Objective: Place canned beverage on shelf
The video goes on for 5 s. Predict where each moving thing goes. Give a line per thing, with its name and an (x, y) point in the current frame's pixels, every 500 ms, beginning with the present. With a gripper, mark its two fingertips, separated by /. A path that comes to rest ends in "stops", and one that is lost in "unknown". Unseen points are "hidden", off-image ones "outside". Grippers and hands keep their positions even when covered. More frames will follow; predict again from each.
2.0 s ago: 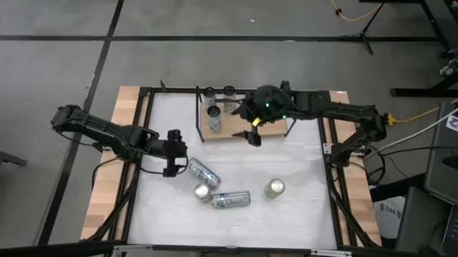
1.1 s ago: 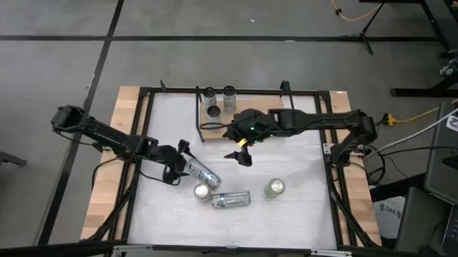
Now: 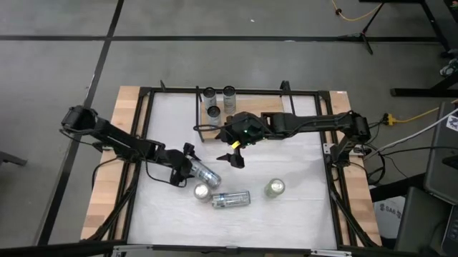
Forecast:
silver beverage can: (204, 173) (204, 174) (203, 173) (201, 171) (202, 166) (203, 161) (204, 156) (204, 154) (205, 152) (205, 150) (205, 148)
robot's left gripper: (201, 161)/(195, 176) (200, 162)/(195, 177) (199, 163)/(195, 176) (197, 164)/(195, 175) (185, 161)/(183, 172) (193, 154)/(192, 166) (197, 149)/(196, 161) (197, 148)/(196, 160) (198, 147)/(198, 159) (200, 143)/(200, 156) (203, 142)/(203, 155)
robot's right gripper: (217, 158)/(216, 139) (217, 158)/(216, 139) (217, 158)/(216, 139) (217, 158)/(216, 139) (217, 158)/(216, 138) (214, 165)/(212, 147) (214, 167)/(213, 149) (215, 164)/(214, 146) stops

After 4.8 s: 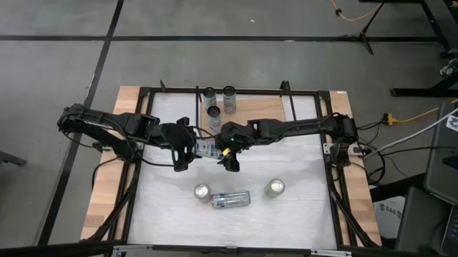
silver beverage can: (205, 148) (205, 148) (204, 148) (193, 156) (191, 168) stops
robot's left gripper: (202, 142)/(202, 155) (204, 142)/(204, 155) (201, 142)/(201, 155) (185, 146)/(184, 158) (188, 158)/(182, 168) (190, 160)/(183, 170) (195, 158)/(187, 170) (195, 156)/(186, 171) (189, 154)/(184, 170) (175, 160)/(177, 177) (171, 161)/(182, 174)
robot's right gripper: (217, 162)/(217, 144) (217, 162)/(217, 144) (221, 161)/(221, 143) (226, 161)/(226, 143) stops

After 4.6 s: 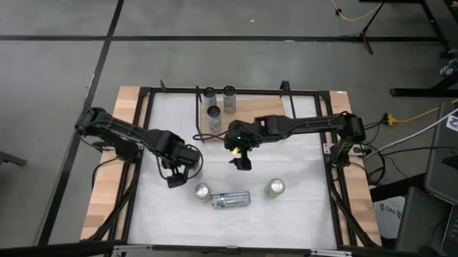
silver beverage can: (194, 169) (194, 169) (194, 169) hidden hidden hidden hidden (211, 166) (226, 151) (238, 134) (242, 122)
robot's left gripper: (173, 162)/(176, 179) (174, 161)/(185, 173) (183, 155)/(194, 167) (188, 153)/(199, 165) (189, 153)/(199, 166) (188, 157)/(198, 170) (189, 158)/(198, 168) (204, 160)/(209, 169) (222, 143)/(224, 152) (233, 123)/(235, 133) (243, 112)/(243, 123)
robot's right gripper: (229, 162)/(228, 143) (229, 161)/(228, 142) (228, 161)/(227, 142) (228, 161)/(227, 142) (228, 161)/(227, 142) (228, 161)/(227, 142) (228, 161)/(227, 142) (240, 158)/(238, 139) (252, 139)/(252, 119) (254, 123)/(256, 106) (263, 125)/(266, 107)

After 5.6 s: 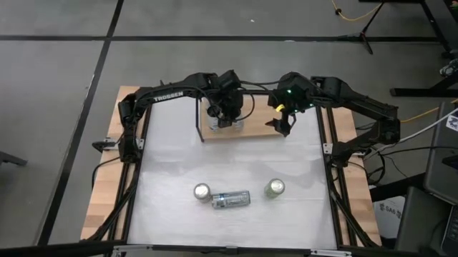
robot's left gripper: (237, 110)/(236, 120) (231, 111)/(231, 121) (231, 111)/(231, 121) (231, 107)/(232, 120) (231, 107)/(232, 119) (230, 103)/(231, 116) (218, 104)/(219, 118) (200, 139)/(200, 153) (189, 164)/(188, 178) (192, 168)/(189, 183) (192, 168)/(190, 183)
robot's right gripper: (266, 123)/(269, 105) (266, 124)/(269, 106) (266, 124)/(269, 106) (266, 124)/(269, 106) (266, 124)/(269, 106) (266, 124)/(269, 106) (265, 125)/(268, 107) (254, 146)/(254, 127) (238, 189)/(235, 167) (232, 209)/(230, 187) (234, 209)/(232, 189)

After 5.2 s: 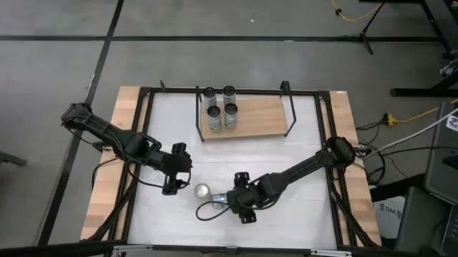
silver beverage can: (231, 199) (231, 199) (231, 199) (231, 199) (231, 199) (237, 190) (240, 178) (241, 169) (241, 173) (233, 175) (230, 174)
robot's left gripper: (192, 168)/(190, 183) (193, 168)/(190, 184) (193, 168)/(190, 184) (193, 168)/(190, 184) (193, 168)/(190, 184) (193, 168)/(191, 183) (194, 166)/(191, 182) (202, 161)/(200, 177) (226, 164)/(224, 180) (232, 166)/(231, 182) (232, 164)/(232, 179)
robot's right gripper: (236, 208)/(234, 189) (239, 208)/(237, 189) (242, 207)/(240, 189) (241, 206)/(239, 188) (242, 205)/(241, 192) (246, 206)/(247, 194) (253, 188)/(257, 177) (248, 177)/(256, 171) (246, 181)/(256, 178) (234, 181)/(245, 180) (231, 180)/(241, 180)

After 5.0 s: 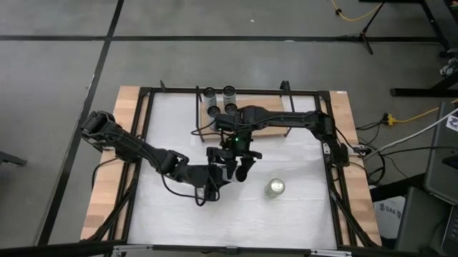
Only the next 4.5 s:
silver beverage can: (230, 174) (230, 174) (230, 174) (231, 175) (235, 166) (239, 154) (243, 141) stops
robot's left gripper: (232, 164)/(232, 179) (232, 165)/(231, 177) (232, 165)/(232, 178) (233, 169)/(231, 182) (241, 160)/(240, 172) (247, 142)/(246, 152) stops
robot's right gripper: (231, 180)/(241, 180) (230, 180)/(241, 179) (228, 180)/(242, 178) (247, 172)/(251, 161) (270, 152)/(263, 133) (282, 144)/(273, 122) (271, 138)/(262, 118) (260, 138)/(251, 118) (257, 146)/(246, 127) (253, 149)/(242, 130)

